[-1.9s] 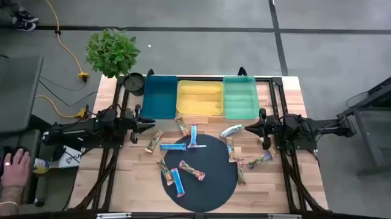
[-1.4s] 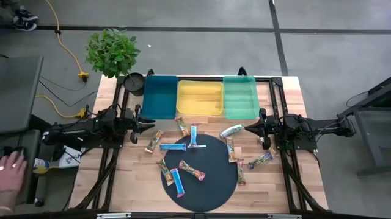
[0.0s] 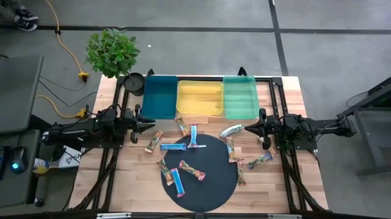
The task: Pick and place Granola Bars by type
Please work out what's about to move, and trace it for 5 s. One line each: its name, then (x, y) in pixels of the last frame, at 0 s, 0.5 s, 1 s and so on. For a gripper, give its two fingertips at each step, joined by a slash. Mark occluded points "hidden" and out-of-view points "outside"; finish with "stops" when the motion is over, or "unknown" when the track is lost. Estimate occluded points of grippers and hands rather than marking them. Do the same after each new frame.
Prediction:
robot's right gripper: (245, 129)/(245, 129) (245, 129)/(245, 129) (245, 129)/(245, 129) (245, 128)/(245, 128) (245, 128)/(245, 128) (245, 125)/(245, 125) (246, 124)/(246, 124) (257, 106)/(257, 106) (256, 112)/(256, 112) (263, 144)/(263, 144) (264, 157)/(264, 157)

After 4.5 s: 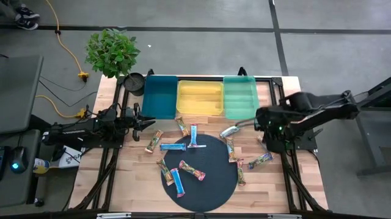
purple-ended granola bar: (260, 161) (260, 161) (260, 161) (260, 161) (260, 160) (259, 158) (258, 157) (256, 157) (254, 156) (246, 152) hidden
robot's right gripper: (263, 144)/(263, 144) (264, 157)/(264, 157) (264, 159)/(264, 159) (259, 161)/(256, 153) (264, 166)/(259, 157) (261, 166)/(257, 157) (256, 164)/(255, 155) (251, 159)/(251, 156) (249, 159)/(249, 159) (233, 146)/(233, 146) (231, 99)/(232, 98)

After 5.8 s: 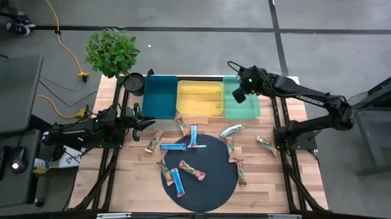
robot's right gripper: (240, 85)/(241, 84) (239, 97)/(239, 96) (236, 106)/(236, 105) (235, 107)/(236, 104) (226, 102)/(227, 96) (216, 113)/(215, 108) (214, 132)/(212, 127) (228, 154)/(227, 149) (248, 146)/(252, 142) (266, 159)/(271, 153) (266, 156)/(271, 150)

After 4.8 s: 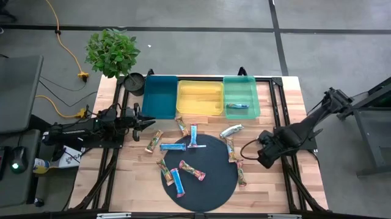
robot's right gripper: (268, 154)/(273, 148) (257, 158)/(262, 154) (259, 159)/(263, 154) (259, 153)/(263, 149) (262, 149)/(266, 144) (262, 145)/(266, 140) (261, 143)/(266, 138) (263, 145)/(267, 140) (260, 147)/(264, 142) stops

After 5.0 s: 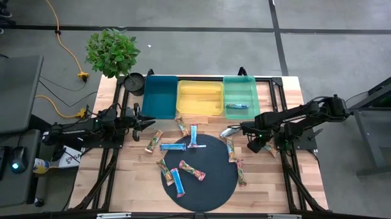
brown-ended granola bar: (268, 147) (260, 148) (234, 141) (216, 114) (209, 99) hidden hidden (214, 100) stops
robot's right gripper: (261, 145)/(263, 143) (256, 145)/(257, 144) (230, 138)/(231, 137) (212, 113)/(212, 111) (196, 85)/(197, 83) (201, 78)/(203, 76) (208, 91)/(210, 90) (210, 97)/(212, 96) (211, 97)/(213, 97) (211, 98)/(214, 97) (199, 95)/(203, 93)

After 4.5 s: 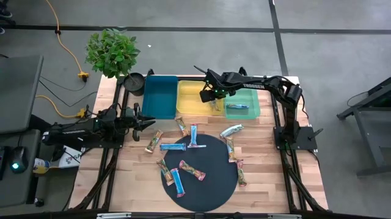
robot's right gripper: (211, 98)/(214, 97) (200, 95)/(205, 93) (182, 105)/(182, 102) (187, 129)/(185, 125) (221, 123)/(224, 119) (236, 135)/(235, 129) (231, 132)/(229, 126) (227, 135)/(225, 129) (236, 135)/(233, 128) (235, 137)/(233, 132) (231, 133)/(231, 130)

